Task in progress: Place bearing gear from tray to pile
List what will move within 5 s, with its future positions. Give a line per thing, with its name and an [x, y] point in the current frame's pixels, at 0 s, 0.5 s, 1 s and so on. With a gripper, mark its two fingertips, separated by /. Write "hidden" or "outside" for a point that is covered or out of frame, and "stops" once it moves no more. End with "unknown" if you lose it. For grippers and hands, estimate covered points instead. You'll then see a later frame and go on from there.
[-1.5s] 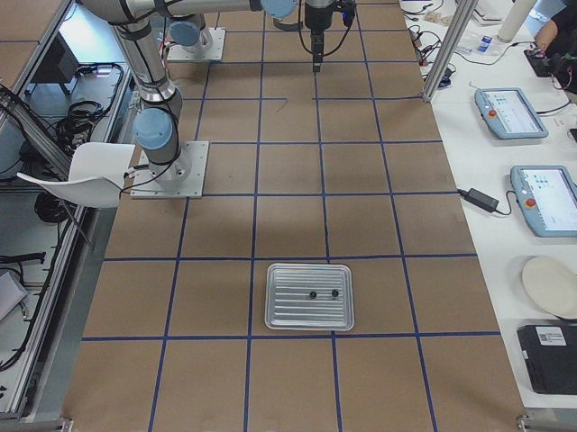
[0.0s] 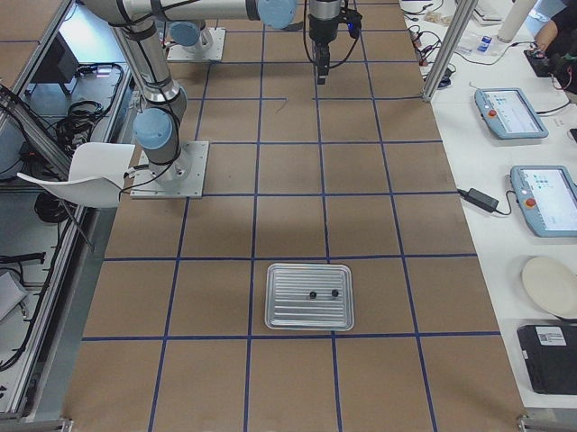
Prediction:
small black bearing gear: [313, 294] [313, 294] [313, 294] [313, 294] [313, 294] hidden hidden hidden hidden hidden [338, 176]
robot's right gripper: [319, 65]/[321, 83] [322, 117]/[331, 139] [325, 196]/[337, 222] [314, 249]/[325, 277] [310, 275]/[321, 301] [310, 280]/[319, 303] [310, 282]/[319, 302] [310, 285]/[317, 300] [312, 291]/[315, 297] [323, 265]/[326, 272] [338, 174]/[339, 180]

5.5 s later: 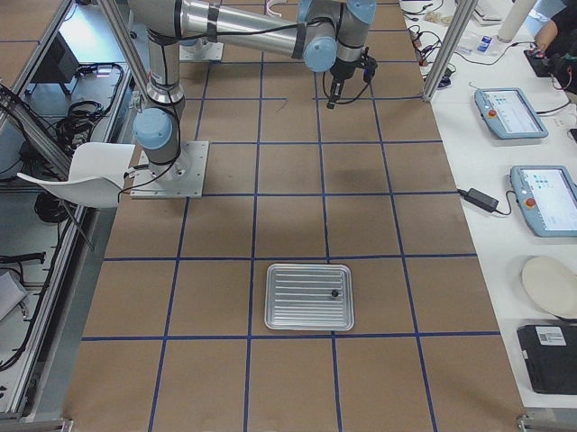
small black bearing gear: [330, 106] [323, 99] [316, 92] [310, 86] [310, 86] hidden hidden [310, 86] [311, 87] [312, 86] [317, 74]
robot's left gripper: outside outside outside outside outside [325, 26]/[327, 37] [320, 61]/[320, 73] [313, 74]/[312, 86] [314, 80]/[313, 89] [314, 82]/[313, 86] [319, 69]/[319, 72]
robot's right gripper: [331, 102]/[330, 106] [321, 75]/[319, 79] [312, 78]/[311, 81] [321, 71]/[316, 83] [329, 77]/[325, 93] [326, 121]/[327, 139] [328, 175]/[331, 198] [340, 231]/[347, 258] [337, 264]/[343, 291] [334, 274]/[339, 300] [332, 278]/[337, 302]

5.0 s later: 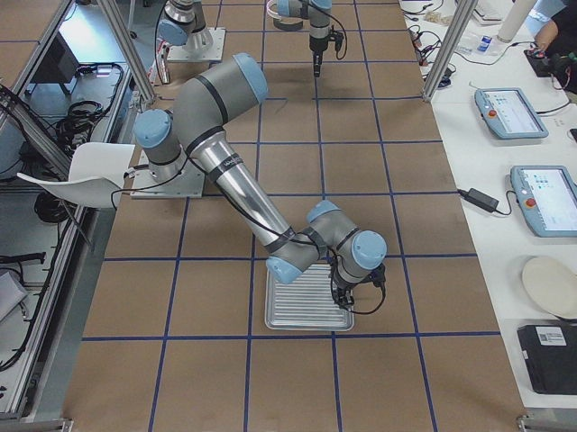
small black bearing gear: [316, 75] [320, 36] [322, 11] hidden hidden hidden hidden hidden hidden hidden hidden
small black bearing gear: [334, 293] [334, 293] [333, 277] [329, 233] [326, 188] [321, 150] [317, 128] [312, 107] [308, 91] stops
robot's left gripper: [319, 70]/[319, 73] [327, 27]/[326, 30] [322, 4]/[321, 6] [321, 2]/[320, 5] outside/[323, 2] outside/[326, 10] [326, 22]/[327, 33] [323, 35]/[324, 46] [321, 38]/[323, 48] [316, 47]/[318, 59] [310, 69]/[313, 81]
robot's right gripper: [332, 278]/[337, 302] [331, 281]/[335, 301] [330, 289]/[332, 296] [331, 279]/[332, 287] [333, 207]/[334, 213] [319, 137]/[318, 142] [312, 98]/[310, 102] [310, 84]/[308, 87] [314, 80]/[309, 91] [329, 86]/[324, 103] [334, 91]/[332, 110]

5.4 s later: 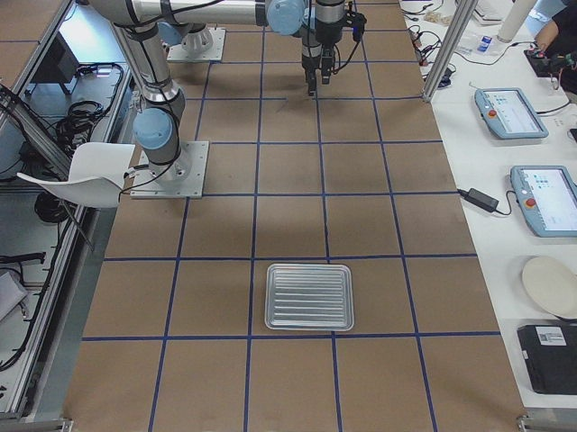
robot's left gripper: [309, 79]/[312, 92] [309, 83]/[311, 93] [311, 85]/[312, 88] [319, 60]/[320, 63] [318, 27]/[317, 30] [308, 7]/[308, 10] [299, 3]/[299, 5] [299, 4]/[298, 7] outside/[301, 4] outside outside
robot's right gripper: [327, 66]/[326, 84] [328, 56]/[323, 73] [327, 54]/[324, 71] [326, 53]/[325, 71] [326, 53]/[324, 70] [326, 52]/[325, 70] [323, 50]/[322, 67] stops

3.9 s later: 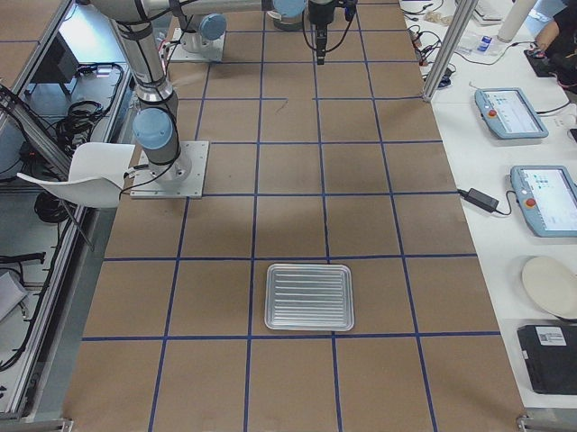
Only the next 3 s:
robot's left gripper: outside/[300, 5] outside outside outside outside outside outside

